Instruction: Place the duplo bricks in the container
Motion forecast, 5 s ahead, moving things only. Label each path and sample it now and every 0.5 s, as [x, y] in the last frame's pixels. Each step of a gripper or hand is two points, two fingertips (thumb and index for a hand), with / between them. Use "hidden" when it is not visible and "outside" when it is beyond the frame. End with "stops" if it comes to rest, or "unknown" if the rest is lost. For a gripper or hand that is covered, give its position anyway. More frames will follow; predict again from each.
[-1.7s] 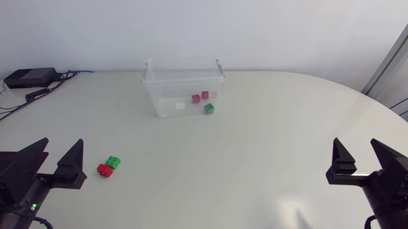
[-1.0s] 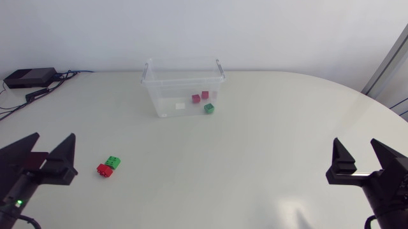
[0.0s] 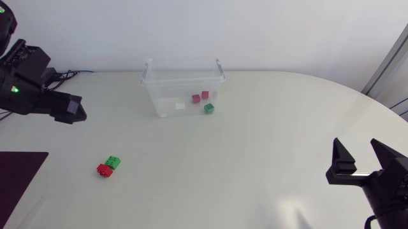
red duplo brick: [105, 170] [115, 183] [125, 195] [130, 212] [130, 219] [130, 195] [130, 162] [130, 162] hidden hidden hidden
green duplo brick: [113, 162] [125, 175] [136, 189] [143, 196] [144, 198] [146, 190] [149, 179] [149, 179] hidden hidden hidden
human hand: outside outside [69, 227]/[66, 228] outside outside [74, 215]/[70, 221] [69, 203]/[59, 211] [76, 204]/[68, 213] outside outside outside
robot's left gripper: [54, 115]/[88, 122] [68, 136]/[96, 144] [84, 164]/[108, 173] [107, 172]/[125, 192] [105, 185]/[117, 215] [106, 192]/[121, 222] [87, 160]/[108, 177] [83, 139]/[103, 155] [104, 144]/[119, 165] [113, 161]/[132, 179] [111, 152]/[134, 167]
robot's right gripper: [330, 141]/[368, 142] [330, 141]/[369, 142] [330, 141]/[368, 142] [330, 141]/[369, 142] [330, 141]/[369, 142] [330, 141]/[369, 142] [330, 141]/[369, 143] [330, 141]/[369, 143] [330, 141]/[369, 143] [333, 134]/[373, 134] [341, 133]/[381, 138]

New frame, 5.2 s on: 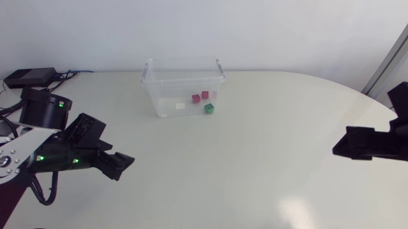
green duplo brick: hidden hidden hidden hidden hidden hidden [286, 225] [244, 146] [220, 87] [208, 68] [207, 86]
robot's left gripper: [113, 150]/[135, 164] [93, 149]/[117, 160] [57, 144]/[90, 153] [41, 138]/[77, 146] [37, 136]/[75, 143] [35, 132]/[73, 140] [37, 133]/[74, 140] [40, 136]/[77, 142] [33, 127]/[74, 133] [30, 128]/[71, 133] [27, 129]/[69, 133]
robot's right gripper: [329, 153]/[367, 156] [297, 207]/[325, 194] outside/[310, 215] outside outside outside outside [238, 146]/[246, 140] [214, 87]/[223, 83] [204, 69]/[212, 67] [201, 65]/[211, 61]

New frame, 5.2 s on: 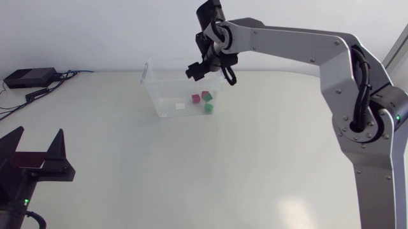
red duplo brick: hidden [301, 181] [301, 181] [301, 181] [301, 181] [301, 181] [300, 180] [306, 177] [293, 134] [266, 89] [234, 61]
green duplo brick: [207, 97] [195, 105] [190, 109] stops
robot's left gripper: [27, 129]/[68, 133] [27, 129]/[70, 133] [30, 129]/[73, 134] [35, 132]/[77, 137] [38, 134]/[79, 138] [38, 134]/[80, 139] [39, 134]/[81, 139] [40, 134]/[81, 139] [41, 135]/[82, 140] [35, 138]/[76, 139] [34, 140]/[72, 137]
robot's right gripper: [198, 77]/[216, 68] [217, 65]/[243, 55] [279, 72]/[310, 64] [308, 131]/[329, 116] [310, 183]/[320, 159] [297, 185]/[306, 165] [298, 194]/[305, 179] [301, 187]/[304, 180] [289, 142]/[294, 135] [262, 90]/[270, 84] [228, 67]/[236, 63]

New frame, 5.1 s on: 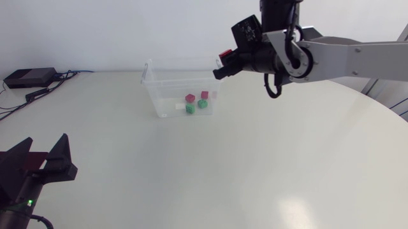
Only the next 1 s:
red duplo brick: [227, 57] [207, 53] [208, 102]
robot's right gripper: [221, 63]/[229, 58] [202, 58]/[210, 55] [197, 65]/[215, 57]

